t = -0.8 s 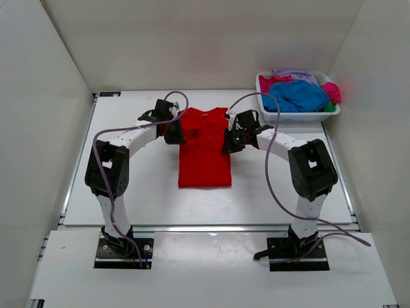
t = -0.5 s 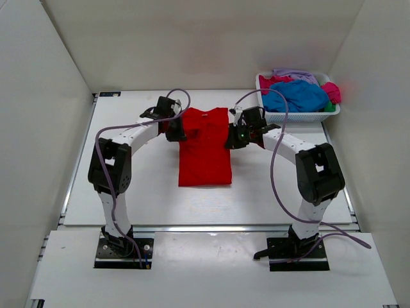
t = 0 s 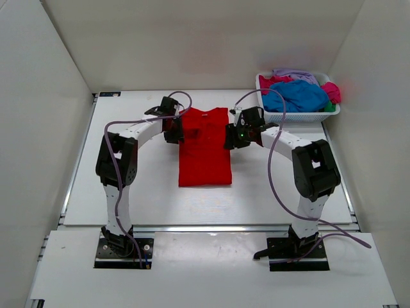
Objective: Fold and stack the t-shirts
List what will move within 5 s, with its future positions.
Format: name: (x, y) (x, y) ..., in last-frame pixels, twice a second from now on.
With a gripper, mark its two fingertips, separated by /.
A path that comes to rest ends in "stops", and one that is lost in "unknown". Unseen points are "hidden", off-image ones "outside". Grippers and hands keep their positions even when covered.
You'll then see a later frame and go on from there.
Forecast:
red t-shirt: (204, 148) (204, 148) (204, 148) (204, 148) (204, 148) (202, 162) (200, 172) (200, 165) (199, 156) (199, 152) (199, 151)
robot's left gripper: (177, 142)/(184, 141) (167, 172)/(180, 171) (167, 182)/(180, 179) (173, 184)/(186, 182) (182, 180)/(184, 179) (181, 191)/(181, 191) (178, 210)/(178, 210) (172, 176)/(172, 176) (175, 152)/(175, 152) (175, 149)/(176, 149) (171, 122)/(180, 116)
robot's right gripper: (225, 147)/(231, 145) (233, 161)/(243, 159) (230, 181)/(241, 180) (229, 179)/(238, 180) (224, 181)/(229, 181) (227, 188)/(227, 188) (229, 211)/(229, 211) (230, 172)/(230, 172) (226, 142)/(226, 142) (220, 136)/(220, 136) (226, 119)/(233, 119)

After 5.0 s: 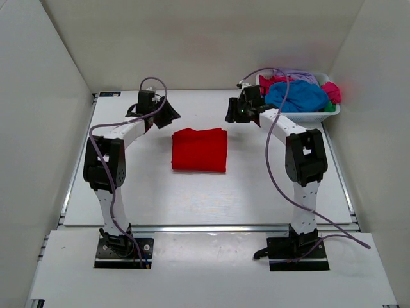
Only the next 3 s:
red t-shirt: (199, 151) (199, 151) (200, 150) (170, 130) (142, 115) (128, 112) (124, 110)
robot's left gripper: (171, 122)/(180, 116) (169, 152)/(181, 148) (179, 148)/(179, 148) (148, 132)/(148, 132) (115, 118)/(115, 118) (104, 114)/(106, 113) (92, 118)/(106, 110)
robot's right gripper: (226, 119)/(233, 118) (231, 128)/(238, 128) (235, 140)/(241, 139) (243, 132)/(249, 132) (246, 129)/(251, 129) (239, 127)/(245, 126) (232, 132)/(252, 130)

